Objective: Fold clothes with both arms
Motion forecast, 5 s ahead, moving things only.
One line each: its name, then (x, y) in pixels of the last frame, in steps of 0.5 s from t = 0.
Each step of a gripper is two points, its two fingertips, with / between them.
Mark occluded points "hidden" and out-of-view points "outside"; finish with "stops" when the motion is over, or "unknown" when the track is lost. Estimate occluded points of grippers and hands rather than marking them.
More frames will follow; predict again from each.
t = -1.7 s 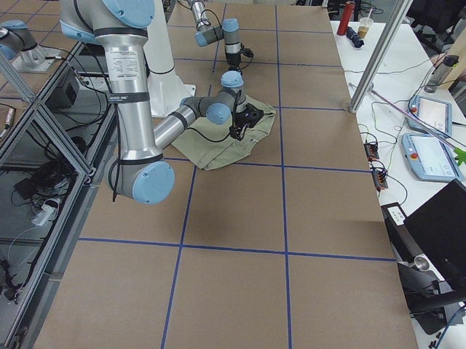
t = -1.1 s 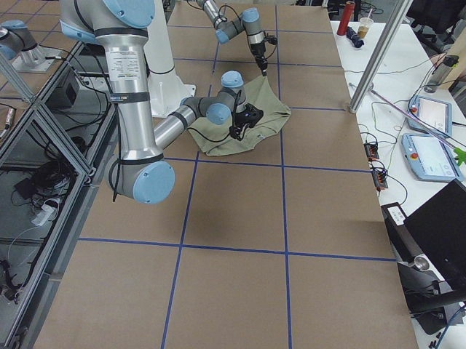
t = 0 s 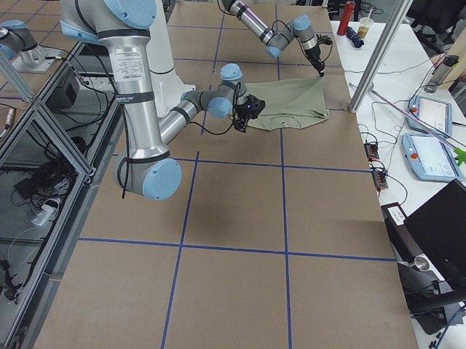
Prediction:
robot's left gripper: (322, 76)/(322, 76) (320, 74)/(322, 75) (306, 67)/(309, 68) (300, 64)/(303, 66) (299, 62)/(301, 63) (297, 60)/(300, 61) (297, 59)/(299, 60) (296, 56)/(299, 57) (295, 54)/(298, 55) (294, 53)/(296, 54) (292, 52)/(295, 53)
robot's right gripper: (255, 119)/(245, 132) (251, 113)/(241, 126) (241, 103)/(238, 117) (235, 101)/(239, 112) (233, 106)/(240, 115) (233, 108)/(240, 116) (236, 117)/(244, 125) (234, 123)/(243, 132) (245, 110)/(252, 120) (256, 110)/(262, 119) (266, 125)/(273, 134)

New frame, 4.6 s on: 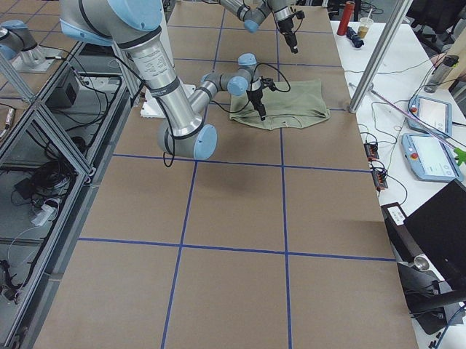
olive green shirt: (281, 105) (281, 105) (281, 105) (281, 105) (281, 105) (281, 105) (278, 105) (274, 107) (269, 108) (266, 108) (265, 109)
robot's left gripper: (293, 53)/(296, 54) (292, 52)/(295, 53) (290, 50)/(292, 50) (289, 49)/(291, 50) (288, 49)/(291, 50) (288, 49)/(291, 50) (288, 50)/(291, 50) (284, 53)/(287, 53) (253, 74)/(257, 74) (232, 80)/(237, 81) (222, 84)/(227, 86)
robot's right gripper: (257, 112)/(263, 120) (267, 126)/(274, 135) (274, 113)/(279, 124) (262, 102)/(257, 114) (250, 106)/(240, 116) (245, 111)/(236, 120) (242, 118)/(240, 120) (240, 116)/(239, 117) (226, 115)/(225, 116) (222, 115)/(221, 116) (221, 114)/(220, 114)

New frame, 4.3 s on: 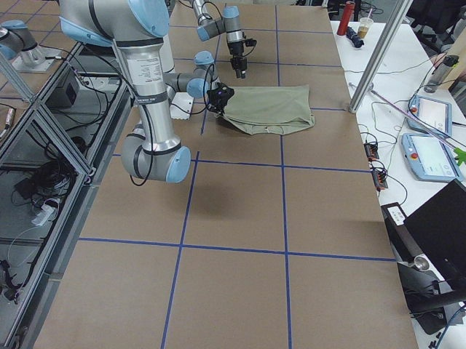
olive green shirt: (267, 108) (266, 109) (265, 109) (264, 109) (263, 109) (263, 109) (260, 109) (258, 110) (256, 110) (262, 112) (268, 113)
robot's left gripper: (238, 79)/(243, 79) (227, 82)/(232, 84) (218, 85)/(222, 88) (214, 84)/(219, 87) (213, 87)/(217, 90) (214, 88)/(214, 88) (212, 83)/(212, 83) (206, 72)/(206, 72) (231, 62)/(231, 62) (260, 67)/(260, 67) (278, 76)/(279, 76)
robot's right gripper: (223, 115)/(222, 116) (221, 114)/(220, 114) (221, 113)/(220, 114) (220, 114)/(220, 115) (219, 114)/(219, 115) (219, 115)/(218, 115) (211, 112)/(210, 113) (205, 107)/(204, 108) (227, 104)/(227, 104) (255, 107)/(254, 108) (277, 117)/(276, 117)

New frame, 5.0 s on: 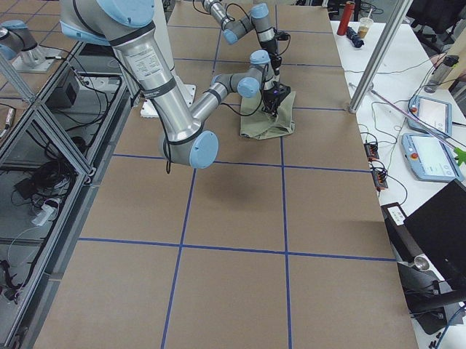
robot's left gripper: (278, 76)/(278, 76) (297, 77)/(299, 77) (299, 70)/(304, 71) (290, 53)/(290, 56) (280, 29)/(278, 32) (262, 10)/(258, 14) outside/(255, 5) outside/(255, 2) stops
robot's right gripper: (276, 116)/(276, 117) (300, 119)/(298, 124) (315, 116)/(311, 130) (314, 141)/(312, 158) (294, 193)/(296, 215) (253, 224)/(256, 248) (244, 226)/(247, 250) (247, 222)/(250, 246) (244, 216)/(247, 239) (241, 211)/(243, 235) (242, 210)/(244, 234)

